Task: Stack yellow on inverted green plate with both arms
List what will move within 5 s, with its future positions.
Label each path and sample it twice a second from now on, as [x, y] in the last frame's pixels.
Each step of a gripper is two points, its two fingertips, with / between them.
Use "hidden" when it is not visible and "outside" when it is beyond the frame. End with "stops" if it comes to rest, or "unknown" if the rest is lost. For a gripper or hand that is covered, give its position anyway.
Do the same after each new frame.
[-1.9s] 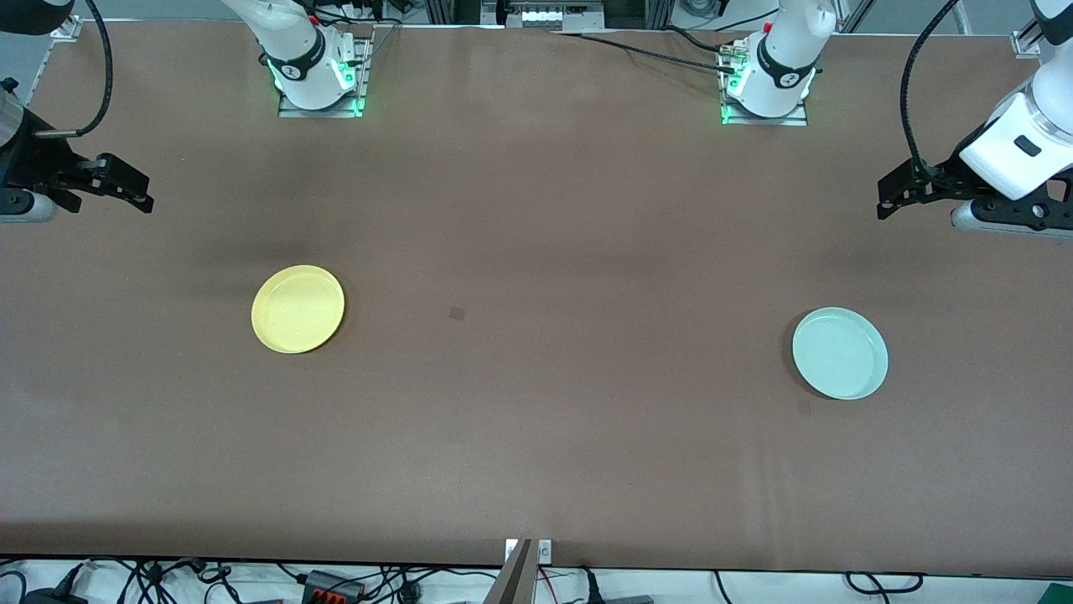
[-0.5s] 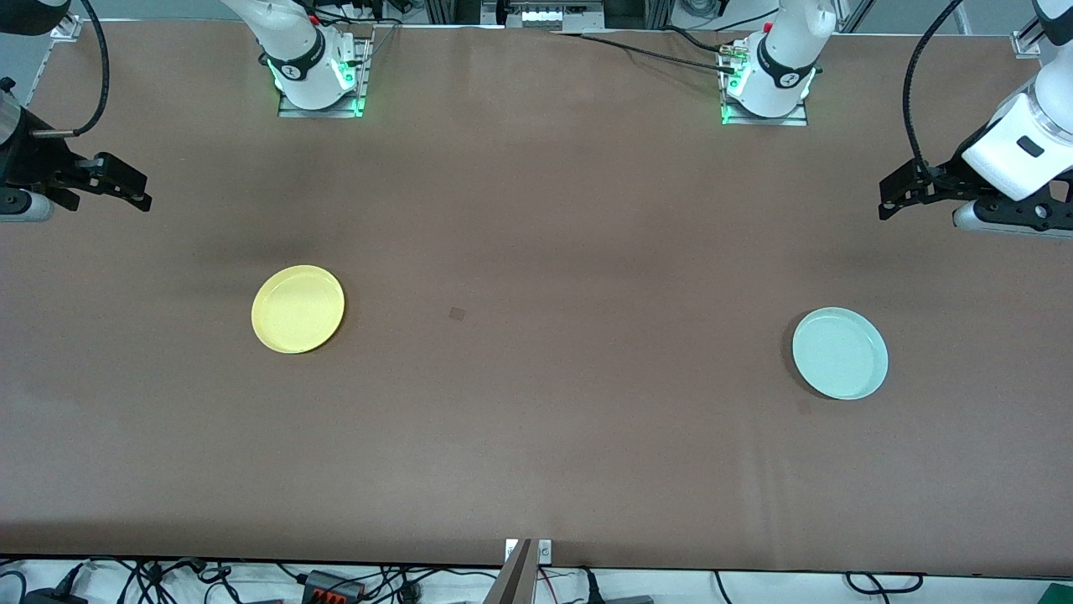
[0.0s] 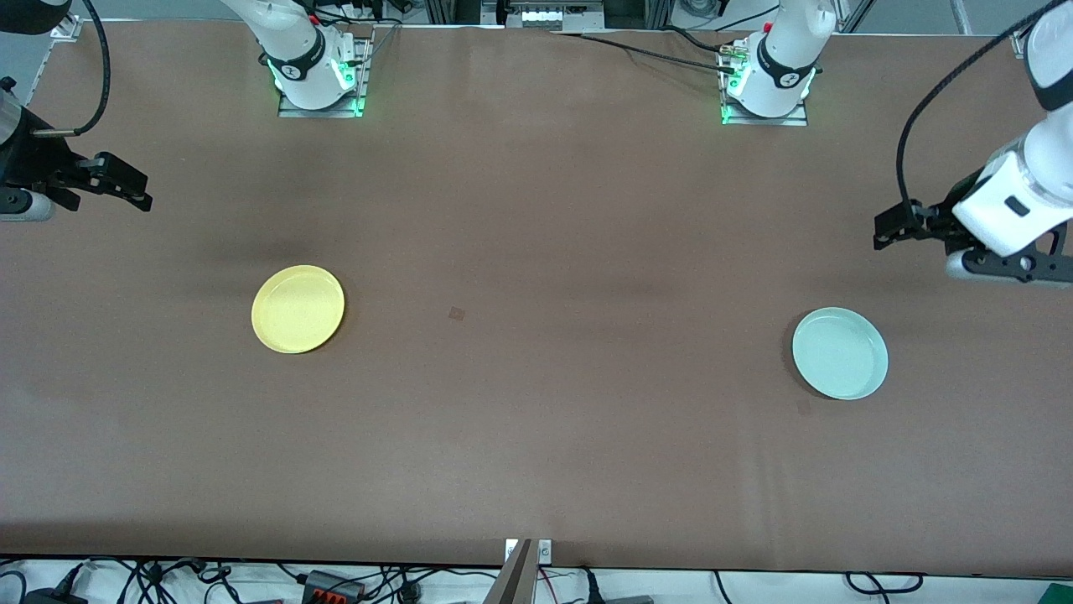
pale green plate: [840, 352] [840, 352] [840, 352] [840, 352] [840, 352] [840, 352] [840, 353] [844, 353] [827, 346] [754, 332] [688, 318]
robot's left gripper: [877, 243]/[943, 249] [906, 284]/[966, 283] [908, 337]/[959, 334] [898, 347]/[937, 352] [878, 354]/[913, 362] [872, 354]/[891, 359] [876, 357]/[878, 357] [889, 364]/[890, 364] [879, 350]/[881, 350] [806, 330]/[807, 330] [729, 295]/[731, 295]
robot's right gripper: [79, 205]/[145, 205] [79, 205]/[146, 205] [79, 205]/[145, 205] [79, 205]/[145, 205] [82, 205]/[149, 205] [82, 205]/[149, 205] [83, 205]/[150, 205] [128, 236]/[188, 235] [181, 276]/[232, 276] [217, 301]/[261, 301] [235, 299]/[269, 301]

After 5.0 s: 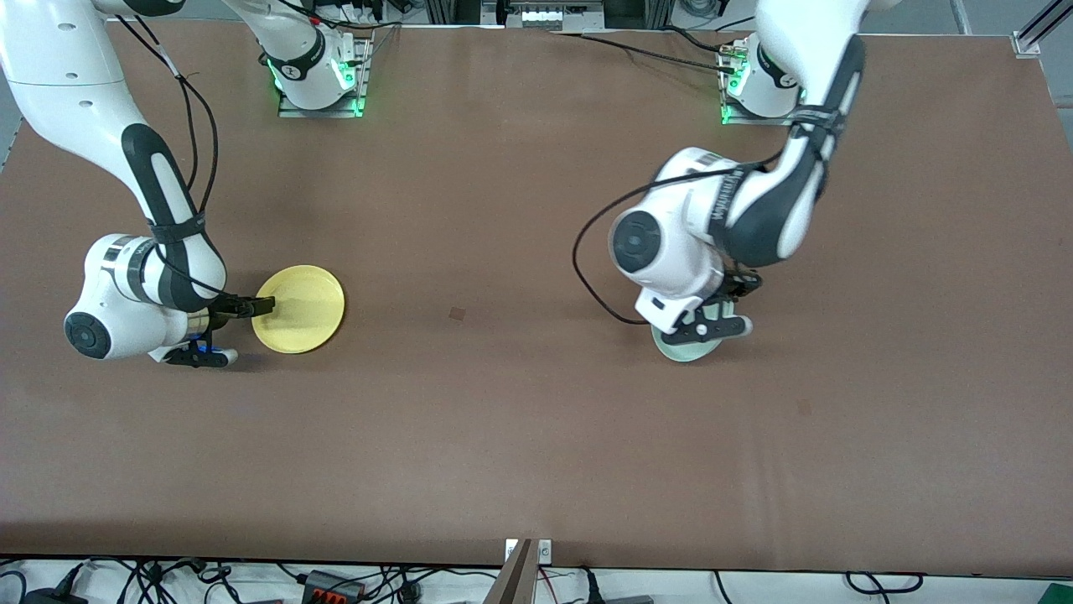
yellow plate: [298, 309] [298, 309] [298, 308] [294, 309] [305, 313] [309, 314] [308, 314] [319, 308] [393, 309] [476, 311] [538, 307]
pale green plate: [689, 319] [678, 315] [667, 312] [664, 310] [657, 309] [611, 311] [600, 313] stops
robot's left gripper: [733, 296]/[734, 296] [693, 279]/[694, 278] [693, 279]/[694, 279] [687, 273]/[688, 272] [661, 283]/[678, 273] [573, 295]/[617, 278] [532, 305]/[577, 290] [584, 326]/[633, 312] [700, 337]/[758, 329] [791, 317]/[856, 317] [871, 276]/[941, 279]
robot's right gripper: [233, 299]/[269, 301] [248, 299]/[266, 299] [252, 301]/[254, 301] [241, 307]/[242, 307] [265, 309]/[266, 309] [265, 309]/[266, 309] [264, 309]/[265, 309] [274, 305]/[275, 305] [322, 303]/[323, 303] [421, 302]/[423, 301] [506, 294]/[507, 294]

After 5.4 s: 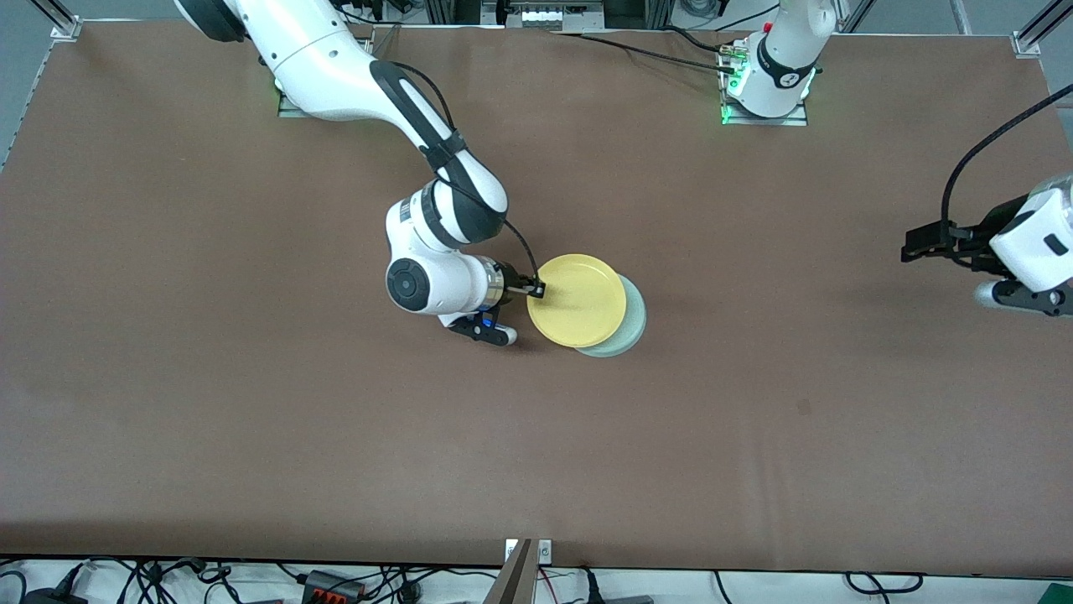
yellow plate: [577, 300] [592, 305] [602, 308] stops
robot's left gripper: [905, 255]/[970, 264] [903, 232]/[973, 245] [893, 228]/[962, 241] stops
robot's right gripper: [533, 283]/[534, 283] [558, 287]/[559, 288] [561, 289]/[562, 290] [561, 289]/[564, 290] [550, 290]/[582, 299] [480, 295]/[528, 300] [339, 304]/[392, 303] [204, 316]/[260, 320] [61, 295]/[125, 300] [40, 267]/[109, 269] [58, 232]/[126, 236]

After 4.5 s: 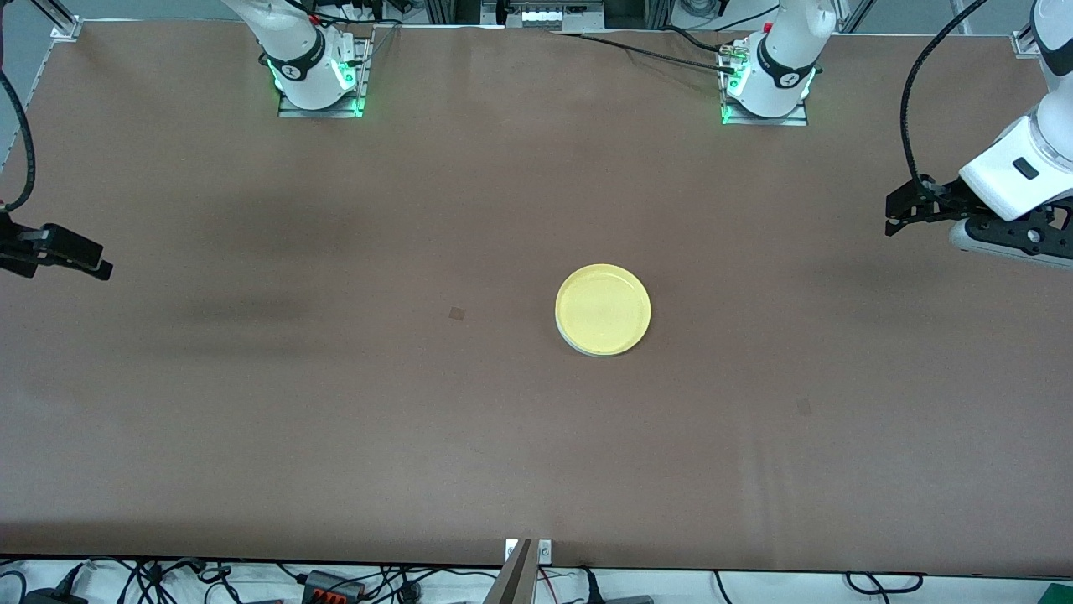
robot's right gripper: [37, 269]/[107, 272] [57, 235]/[125, 239] [74, 207]/[140, 210] stops

